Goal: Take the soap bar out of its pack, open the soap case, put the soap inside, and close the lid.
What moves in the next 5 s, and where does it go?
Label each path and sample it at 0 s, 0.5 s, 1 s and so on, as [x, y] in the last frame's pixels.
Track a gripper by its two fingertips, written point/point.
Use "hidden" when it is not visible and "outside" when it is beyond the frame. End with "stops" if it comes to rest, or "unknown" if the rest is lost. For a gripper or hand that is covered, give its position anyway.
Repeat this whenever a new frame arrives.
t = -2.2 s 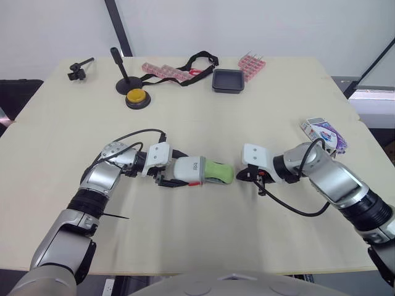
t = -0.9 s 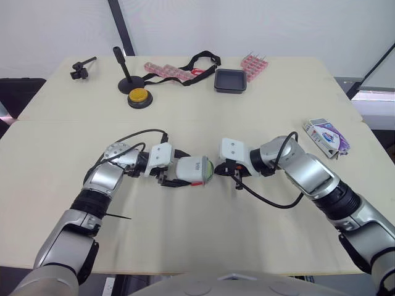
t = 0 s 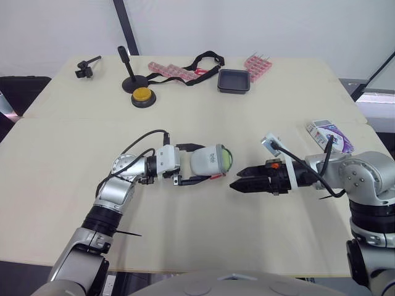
white soap case body: [209, 161] [210, 163] [212, 159] [212, 158] [215, 160] [220, 162] [225, 164] [223, 163] [221, 166] stops
green soap bar: [214, 160] [215, 162] [216, 158] [216, 158] [218, 159] [223, 160] [227, 162] [226, 162] [223, 164] stops
left gripper: [208, 147]/[212, 176] [211, 148]/[214, 178] [212, 145]/[215, 173] [213, 144]/[216, 173] [214, 144]/[217, 173] [216, 142]/[220, 171] [218, 141]/[222, 168] [222, 145]/[225, 173] [221, 148]/[223, 176] [221, 150]/[223, 174] [221, 151]/[223, 176]
right gripper: [236, 175]/[229, 186] [222, 163]/[216, 167] [217, 164]/[210, 165] [216, 164]/[209, 163] [217, 163]/[212, 165] [221, 160]/[218, 168] [224, 157]/[223, 171] [222, 156]/[222, 172] [220, 159]/[220, 175] stops

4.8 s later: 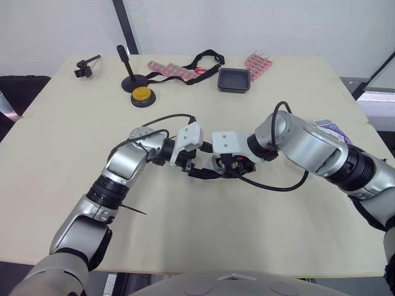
green soap bar: [223, 165] [223, 165] [223, 165] [222, 165] [222, 165] [220, 167] [220, 168] [220, 168] [221, 166] [225, 164] [230, 161]
right gripper: [221, 160]/[221, 176] [221, 160]/[221, 177] [221, 159]/[221, 176] [221, 157]/[221, 180] [222, 154]/[222, 185] [222, 155]/[221, 190] [222, 156]/[221, 192] [220, 161]/[220, 180] [221, 160]/[220, 178] [224, 157]/[224, 175] [228, 155]/[227, 173]

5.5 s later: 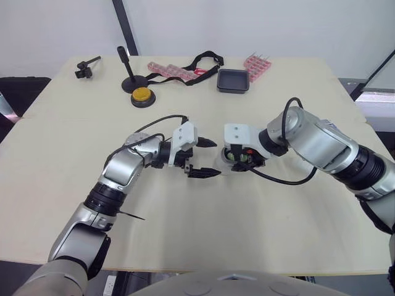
white soap case body: [232, 161] [230, 162] [228, 164] [226, 165] [226, 165] [226, 166] [221, 163] [208, 158] [209, 171] [212, 174] [215, 176]
green soap bar: [235, 159] [233, 161] [231, 162] [229, 163] [229, 163] [229, 164] [223, 161] [209, 155] [210, 168] [213, 171] [216, 174]
left gripper: [218, 145]/[222, 172] [220, 148]/[223, 172] [222, 151]/[225, 171] [225, 154]/[227, 171] [225, 154]/[227, 171] [225, 154]/[228, 171] [218, 150]/[220, 168] [204, 147]/[207, 164] [204, 159]/[208, 177] [207, 161]/[210, 180] [209, 163]/[212, 183]
right gripper: [231, 153]/[231, 170] [230, 154]/[229, 172] [229, 156]/[228, 173] [227, 157]/[226, 175] [227, 157]/[226, 175] [229, 155]/[227, 181] [234, 151]/[233, 178] [243, 153]/[240, 179] [266, 152]/[259, 177] [308, 159]/[295, 182] [350, 167]/[332, 186]

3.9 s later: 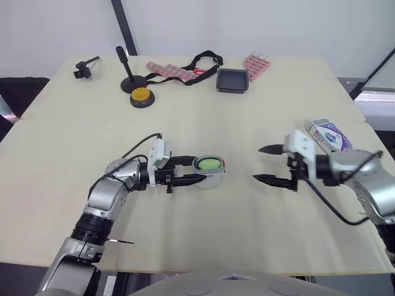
white soap case body: [209, 171] [212, 173] [215, 175] [216, 175] [217, 174] [218, 173] [218, 173] [218, 172] [219, 169] stops
green soap bar: [209, 168] [212, 171] [215, 173] [217, 174] [217, 172] [218, 171] [218, 171] [219, 170] [220, 167] [221, 165] hidden
white soap case lid: hidden hidden [303, 165] [303, 165] [304, 165] [305, 165] [305, 165] [298, 163] [265, 157] [236, 152] [224, 155]
left gripper: [204, 159]/[207, 177] [206, 161]/[210, 180] [209, 163]/[212, 182] [210, 163]/[213, 182] [211, 161]/[214, 181] [212, 160]/[215, 180] [212, 160]/[216, 179] [213, 159]/[216, 179] [214, 157]/[218, 176] [215, 155]/[219, 173] [215, 154]/[219, 172]
right gripper: [258, 150]/[252, 176] [300, 158]/[288, 181] [341, 165]/[324, 186] [347, 164]/[330, 183] [328, 156]/[314, 175] [313, 153]/[302, 173] [311, 157]/[302, 174] [302, 156]/[296, 170] [266, 147]/[264, 165] [235, 141]/[236, 161] [223, 145]/[224, 164]

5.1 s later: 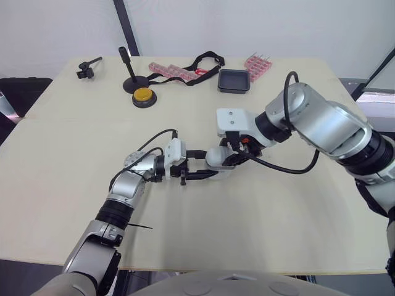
right gripper: [220, 146]/[222, 165] [219, 146]/[221, 166] [219, 147]/[220, 167] [217, 146]/[219, 172] [236, 152]/[237, 178] [251, 152]/[250, 172] [251, 141]/[250, 150] [245, 136]/[244, 139] [230, 143]/[229, 145] [215, 149]/[215, 151] [215, 148]/[214, 150]

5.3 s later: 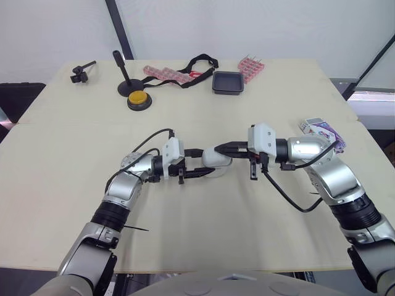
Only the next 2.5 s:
white soap case body: [217, 165] [217, 163] [214, 177] [210, 191] stops
white soap case lid: [217, 157] [217, 152] [214, 161] [212, 169] stops
left gripper: [212, 152]/[215, 170] [212, 150]/[216, 166] [210, 167]/[214, 173] [209, 184]/[212, 181] [197, 170]/[203, 175] [177, 145]/[186, 164]
right gripper: [214, 147]/[214, 149] [253, 133]/[249, 158] [255, 148]/[251, 176] [256, 163]/[254, 194] [259, 162]/[256, 193] [262, 160]/[258, 190]

